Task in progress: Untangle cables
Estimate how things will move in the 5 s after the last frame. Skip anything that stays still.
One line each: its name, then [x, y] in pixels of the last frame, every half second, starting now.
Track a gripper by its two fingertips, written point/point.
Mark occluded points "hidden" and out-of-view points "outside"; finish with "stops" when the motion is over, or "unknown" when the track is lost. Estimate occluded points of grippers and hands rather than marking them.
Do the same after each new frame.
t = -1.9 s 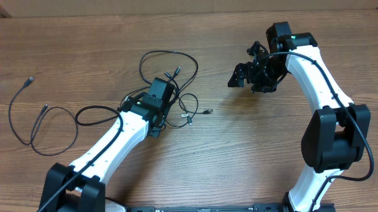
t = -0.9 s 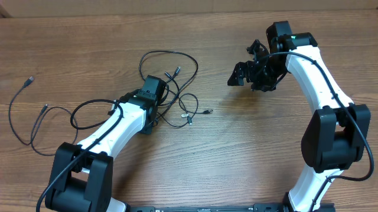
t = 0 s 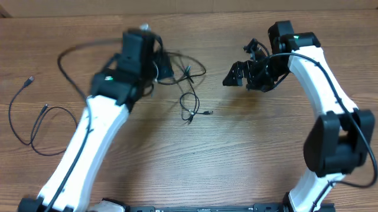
thick black cable with silver plug: [171, 66] [201, 65] [200, 57] [196, 52] [187, 44] [162, 42] [135, 48] [134, 51] [133, 51] [152, 41] [166, 56]
thin black cable with white tag: [188, 97] [193, 102] [195, 99] [195, 97] [195, 92] [182, 88] [160, 95] [159, 99] [158, 97] [177, 88] [211, 88]
robot's left gripper: [163, 64]/[163, 64] [195, 37]/[195, 37] [193, 23]/[193, 23] [189, 25]/[189, 25] [170, 11]/[170, 11] outside outside outside outside outside outside
robot's right gripper: [225, 84]/[245, 87] [233, 66]/[254, 62] [214, 75]/[234, 69] [206, 88]/[213, 74] [215, 70]/[215, 70] [262, 90]/[262, 90] [221, 86]/[235, 83] [171, 97]/[182, 78] [155, 78]/[157, 69] [191, 75]/[191, 75] [261, 80]/[261, 80]

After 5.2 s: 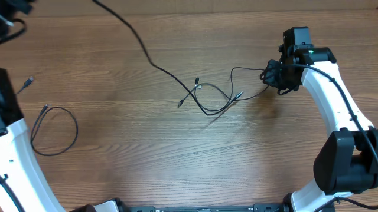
thick black cable with silver plug: [168, 69] [132, 71] [110, 87] [104, 93] [101, 91] [99, 90] [98, 89] [96, 88] [70, 62] [48, 43] [57, 58]
thin black cable with white tag: [224, 91] [225, 91] [221, 94] [218, 97] [220, 98] [221, 100] [221, 100] [222, 101] [219, 100] stops
robot's left gripper: outside outside outside outside/[10, 6] [77, 58]/[104, 38] [152, 119]/[178, 108] [155, 132]/[174, 117] [158, 120]/[159, 120] [99, 63]/[99, 63] [36, 61]/[60, 38] [102, 89]/[128, 72]
robot's right gripper: [269, 82]/[269, 82] [272, 82]/[272, 82] [272, 85]/[272, 85] [272, 86]/[272, 86] [272, 86]/[272, 86] [274, 86]/[274, 86] [270, 85]/[270, 85] [269, 85]/[269, 85] [268, 84]/[268, 84] [262, 81]/[264, 81] [244, 82]/[251, 83]

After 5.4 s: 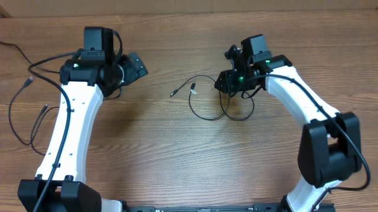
thin black cable with white tag: [216, 100] [216, 100] [216, 100] [214, 97] [212, 77] [210, 66] [210, 68] [210, 66] [183, 66] [138, 70] [94, 81]
robot's left gripper: [118, 84]/[143, 68] [158, 75]/[184, 66] [156, 76]/[182, 65] [158, 80]/[183, 69] [174, 63]/[198, 60] [192, 42]/[206, 54] [208, 29]/[215, 48] [223, 36]/[225, 48] [205, 28]/[205, 28] [143, 8]/[143, 8] [65, 49]/[65, 49]
robot's right gripper: [217, 86]/[228, 85] [235, 80]/[247, 81] [225, 87]/[227, 88] [221, 90]/[221, 90] [221, 36]/[221, 36] [214, 25]/[214, 25] [211, 30]/[211, 30] [211, 28]/[211, 28] [246, 10]/[244, 13] [260, 22]/[267, 33] [262, 30]/[271, 40]

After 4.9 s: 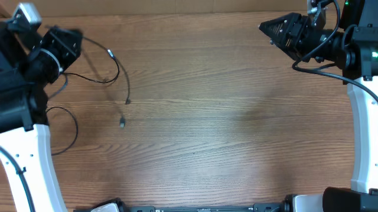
thin black cable with white tag: [102, 74] [66, 109] [44, 136] [42, 140] stops
robot's left gripper: [79, 35]/[79, 35] [11, 96]/[11, 96] [5, 128]/[29, 100] [27, 102]/[48, 72] [38, 99]/[61, 69] [41, 97]/[63, 68] [46, 96]/[67, 67] [51, 95]/[71, 67] [54, 96]/[74, 69] stops
robot's right gripper: [262, 29]/[270, 39] [260, 36]/[270, 46] [261, 39]/[272, 49] [250, 48]/[267, 55] [232, 69]/[260, 65] [264, 94]/[301, 83] [261, 82]/[298, 73] [288, 79]/[331, 69] [285, 91]/[324, 85] [270, 116]/[303, 111] [265, 121]/[294, 117]

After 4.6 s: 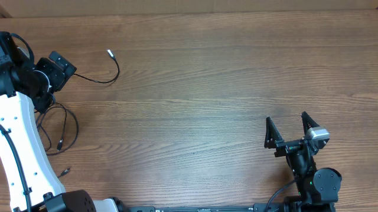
robot's left gripper: [54, 96]/[74, 69] [54, 96]/[74, 69] [54, 96]/[74, 69] [54, 96]/[74, 69] [54, 86]/[88, 64] [80, 83]/[119, 85] [92, 111]/[128, 113] [98, 124]/[131, 124] stops

